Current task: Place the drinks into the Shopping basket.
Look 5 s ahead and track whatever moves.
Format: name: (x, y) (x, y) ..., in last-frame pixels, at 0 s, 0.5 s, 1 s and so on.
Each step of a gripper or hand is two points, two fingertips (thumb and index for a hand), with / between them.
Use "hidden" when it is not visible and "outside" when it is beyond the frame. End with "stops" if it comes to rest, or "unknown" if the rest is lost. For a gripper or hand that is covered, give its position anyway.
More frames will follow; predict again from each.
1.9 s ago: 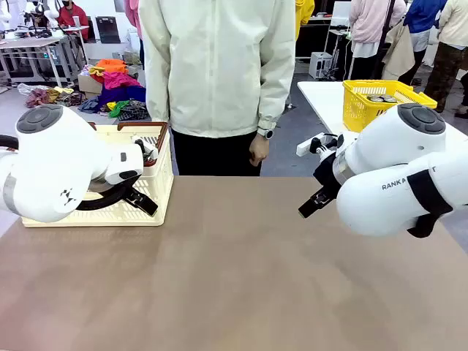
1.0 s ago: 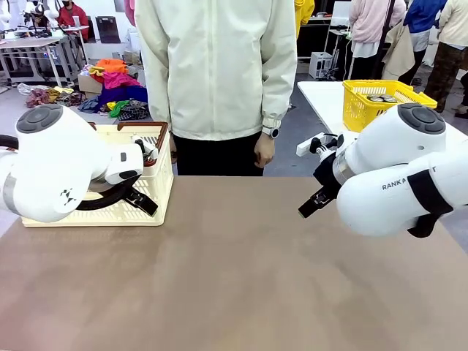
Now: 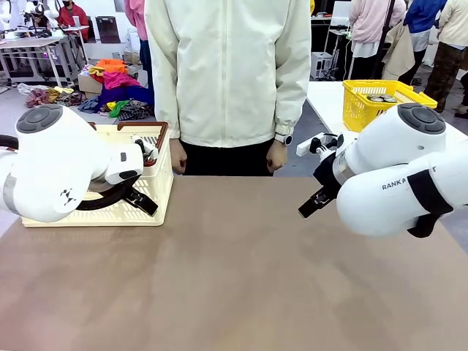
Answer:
green soda can: (371, 113) (371, 113) (371, 113) (371, 113) (371, 113) (371, 113) (372, 93) (374, 42) (321, 142) (246, 246) (249, 255)
hand on the left: (184, 168)/(181, 173) (183, 166)/(181, 171) (183, 165)/(181, 169) (186, 165)/(183, 169) (192, 168)/(189, 170) (226, 165)/(221, 168) (239, 165)/(234, 168) (222, 171)/(217, 173) (183, 161)/(181, 164) (175, 143)/(173, 146) (178, 144)/(176, 148)
hand on the right: (268, 167)/(271, 172) (267, 167)/(271, 172) (267, 166)/(270, 171) (270, 161)/(274, 166) (279, 151)/(284, 156) (333, 116)/(341, 118) (366, 76)/(376, 75) (368, 30)/(379, 26) (314, 140)/(332, 146) (232, 247)/(257, 264) (230, 255)/(263, 276)
robot's left gripper: (152, 213)/(128, 198) (164, 229)/(140, 220) (85, 132)/(84, 160) outside outside outside stops
robot's right gripper: (327, 197)/(303, 213) (326, 224)/(301, 233) (408, 188)/(399, 162) outside outside stops

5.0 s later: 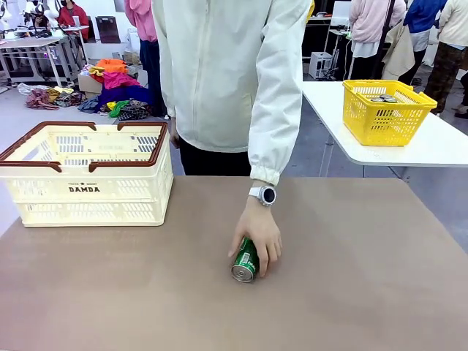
blue Pocari Sweat can: (382, 113) (382, 113) (382, 113) (382, 113) (382, 113) (382, 113) (382, 113) (382, 113) (382, 113) (381, 101) (377, 53)
hand on the left: (178, 144)/(176, 148) (179, 153)/(177, 157) (185, 155)/(182, 159) (195, 158)/(191, 162) (199, 158)/(196, 162) (183, 157)/(179, 161) outside outside outside outside outside
hand on the right: (230, 255)/(263, 276) (258, 201)/(283, 218) (275, 172)/(286, 180) (281, 169)/(288, 172) (287, 173)/(293, 176) (278, 166)/(282, 170) (273, 162)/(277, 165) (308, 126)/(315, 129) (375, 90)/(388, 88) (373, 88)/(387, 84) (349, 62)/(365, 53)
robot's left gripper: outside outside outside (3, 91)/(1, 135) (173, 199)/(143, 212) (184, 211)/(152, 217) (206, 207)/(177, 211) (263, 229)/(228, 230) (272, 260)/(238, 253) (275, 258)/(243, 249) (276, 261)/(244, 251)

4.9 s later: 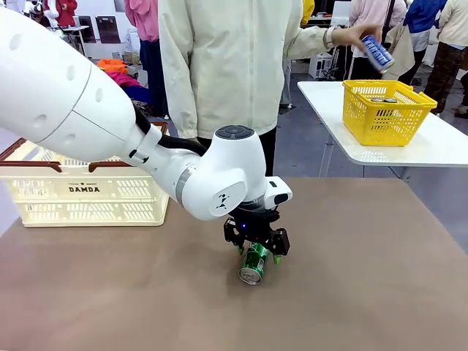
green soda can: (257, 257) (255, 256) (251, 248) (231, 209) (101, 172) (14, 151) (2, 144) (46, 119) (71, 143) (73, 156) (76, 170)
blue Pocari Sweat can: (377, 53) hidden hidden hidden (210, 254) (209, 256) (213, 256) stops
hand on the left: outside outside outside (174, 154)/(172, 159) (173, 145)/(171, 149) (174, 147)/(172, 151) (184, 155)/(182, 159) (198, 159)/(195, 162) (204, 162)/(201, 165) (194, 159)/(191, 162) (185, 155)/(181, 160)
hand on the right: (363, 50)/(380, 39) (293, 111)/(306, 111) (236, 161)/(246, 170) (229, 172)/(243, 182) (206, 227)/(227, 240) (206, 213)/(225, 230) (266, 176)/(276, 185) (285, 172)/(289, 175) (281, 173)/(285, 176) (274, 171)/(278, 175) (268, 169)/(272, 173)
robot's left gripper: (276, 261)/(244, 251) (272, 264)/(246, 256) (263, 268)/(251, 264) (247, 229)/(235, 226) (154, 207)/(146, 205) (10, 166)/(5, 175) (17, 168)/(11, 178) (72, 125)/(63, 133) (88, 149)/(78, 153) (86, 177)/(75, 179) (86, 189)/(75, 190)

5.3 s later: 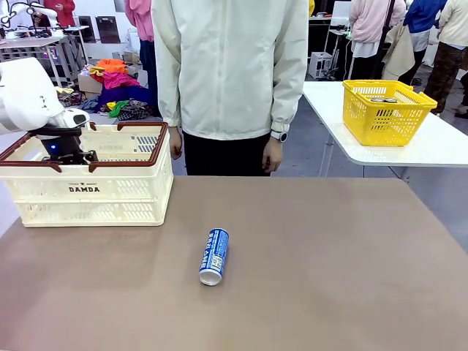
green soda can: (78, 178) (91, 194) (96, 200) (93, 200) stops
hand on the left: (179, 154)/(175, 158) (181, 154)/(177, 157) (183, 156)/(179, 160) (184, 159)/(181, 163) (185, 162)/(182, 166) (186, 163)/(183, 167) (186, 165)/(184, 169) (186, 166)/(184, 171) (198, 169)/(194, 172) (212, 171)/(208, 174) (222, 171)/(217, 173)
hand on the right: (264, 167)/(268, 172) (266, 162)/(270, 167) (269, 162)/(273, 166) (269, 166)/(273, 169) (265, 168)/(269, 172) (265, 170)/(269, 174) (266, 170)/(270, 174) (269, 170)/(272, 173) (299, 146)/(304, 151) (335, 117)/(344, 122) (366, 92)/(376, 94)
robot's left gripper: (91, 185)/(72, 187) (84, 148)/(53, 153) (45, 96)/(26, 120) outside outside outside outside outside (171, 241)/(133, 232) (205, 230)/(167, 222) (218, 231)/(180, 228)

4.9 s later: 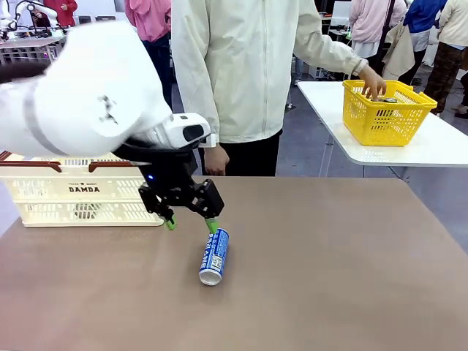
blue Pocari Sweat can: (374, 117) (374, 87) (312, 121) (313, 179) (314, 236) (310, 245) stops
hand on the left: (224, 173)/(219, 175) (214, 164)/(209, 167) outside outside (181, 152)/(178, 156) (187, 153)/(184, 157) (196, 158)/(193, 162) outside outside outside outside
hand on the right: (365, 94)/(375, 99) (369, 82)/(382, 75) (302, 107)/(325, 114) (303, 163)/(329, 173) (303, 220)/(332, 231) (297, 206)/(318, 219) (292, 176)/(301, 182) (276, 174)/(284, 177) (285, 173)/(292, 176) (276, 161)/(280, 165) (272, 159)/(276, 162)
robot's left gripper: (213, 231)/(175, 226) (232, 252)/(195, 252) (228, 263)/(193, 261) (236, 254)/(202, 251) (198, 186)/(164, 195) (73, 164)/(60, 186) (159, 200)/(129, 211) (221, 220)/(185, 219) (215, 239)/(179, 234) (222, 253)/(188, 246) (229, 261)/(195, 255)

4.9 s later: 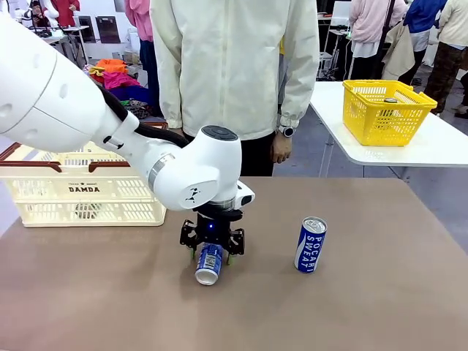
blue Pocari Sweat can: (211, 257) (212, 257) (211, 255) (202, 222) (142, 173) (145, 171) (129, 133) (123, 135) (122, 149) (121, 163) (124, 169)
hand on the right: (273, 158)/(277, 162) (269, 162)/(273, 166) (267, 165)/(271, 169) (268, 166)/(272, 170) (266, 168)/(270, 172) (265, 170)/(270, 174) (265, 170)/(270, 174) (265, 170)/(269, 174) (264, 170)/(269, 174) (264, 170)/(268, 173) (267, 167)/(271, 170)
robot's left gripper: (228, 261)/(195, 255) (229, 261)/(197, 256) (222, 262)/(205, 259) (216, 240)/(204, 239) (169, 171)/(156, 173) (173, 180)/(161, 181) (149, 151)/(136, 155) (132, 138)/(122, 142) (129, 157)/(118, 159) (127, 173)/(117, 174) (132, 173)/(116, 176)

